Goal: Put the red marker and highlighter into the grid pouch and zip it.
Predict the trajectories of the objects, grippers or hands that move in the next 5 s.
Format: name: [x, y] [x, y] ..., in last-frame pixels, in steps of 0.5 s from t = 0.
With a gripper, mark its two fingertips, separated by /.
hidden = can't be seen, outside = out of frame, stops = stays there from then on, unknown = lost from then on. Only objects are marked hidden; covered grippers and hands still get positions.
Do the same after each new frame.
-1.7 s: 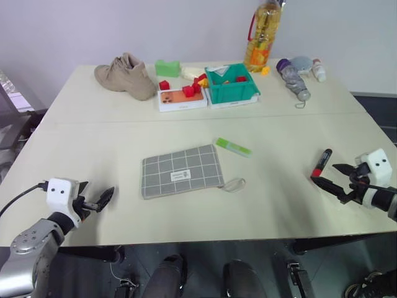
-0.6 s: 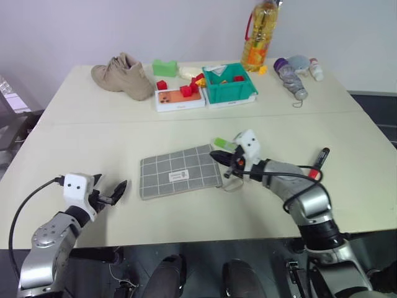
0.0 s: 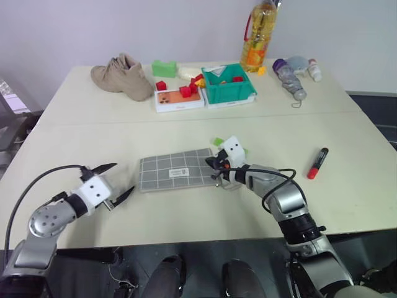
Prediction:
gray grid pouch: [178, 170] [174, 166] [171, 161] [167, 152] [171, 149] [174, 145] [184, 138] [180, 133] [172, 135] [174, 135] [177, 135]
green highlighter: [231, 147] [230, 147] [229, 146] [228, 146] [228, 146] [228, 146] [228, 146] [228, 146] [229, 146] [226, 133] [221, 135]
left gripper: [117, 163]/[135, 186] [129, 164]/[140, 181] [142, 166]/[144, 177] [147, 163]/[146, 170] [150, 161]/[151, 167] [154, 158]/[155, 164] [163, 152]/[165, 156] [161, 148]/[163, 152] [154, 148]/[156, 153] stops
right gripper: [205, 160]/[208, 158] [210, 154]/[217, 148] [215, 148]/[226, 138] [218, 145]/[233, 130] [208, 147]/[218, 138] [198, 148]/[202, 146] [167, 163]/[171, 160] [184, 161]/[191, 154] [228, 152]/[239, 143] [231, 142]/[239, 133] [227, 145]/[233, 135]

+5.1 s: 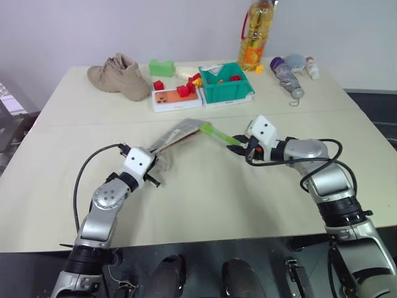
gray grid pouch: [177, 135] [182, 137] [194, 147] [203, 152] [208, 142] [216, 141] [208, 138] [207, 142] stops
green highlighter: [220, 136] [221, 139] [219, 148] [210, 150] hidden hidden hidden hidden hidden hidden hidden
black marker with red cap: hidden hidden hidden hidden [319, 164] [323, 163] [264, 142] [246, 150] stops
left gripper: [156, 149]/[159, 153] [159, 150]/[161, 155] [173, 157]/[173, 161] [184, 162]/[183, 166] [189, 155]/[190, 159] [198, 154]/[198, 158] [187, 150]/[187, 155] [185, 152]/[185, 157] [187, 153]/[187, 158] stops
right gripper: [226, 147]/[232, 137] [225, 148]/[232, 138] [221, 159]/[225, 139] [219, 166]/[220, 137] [302, 150]/[324, 140] [313, 169]/[323, 165] [269, 150]/[274, 144] [251, 156]/[254, 148] [252, 154]/[254, 147] [252, 152]/[254, 145] [252, 151]/[254, 144]

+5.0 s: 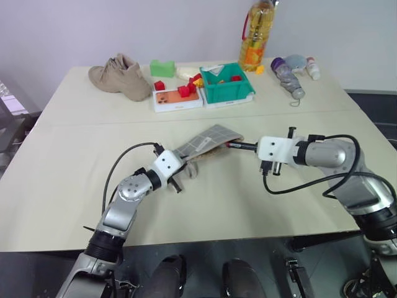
gray grid pouch: [208, 142] [210, 144] [212, 146] [214, 148] [217, 148] [224, 137] [227, 125] [223, 124] [217, 128] stops
green highlighter: hidden hidden hidden hidden [222, 149] hidden [234, 120] [231, 119] [225, 124] stops
black marker with red cap: [246, 147] [246, 151] [241, 153] [233, 156] [225, 155] [226, 137] [230, 124] [227, 122] [220, 127] stops
left gripper: [189, 155]/[189, 160] [189, 156]/[189, 161] [191, 157]/[191, 162] [196, 159]/[196, 163] [199, 159]/[199, 163] [199, 151]/[201, 153] [202, 141]/[205, 144] [200, 139]/[203, 142] [194, 141]/[197, 144] stops
right gripper: [252, 151]/[254, 144] [254, 155]/[256, 148] [245, 159]/[247, 147] [228, 161]/[232, 142] [220, 160]/[227, 135] [227, 154]/[238, 131] [209, 154]/[219, 143] [210, 147]/[214, 143] [207, 156]/[217, 146] [196, 157]/[207, 148] [212, 143]/[217, 138]

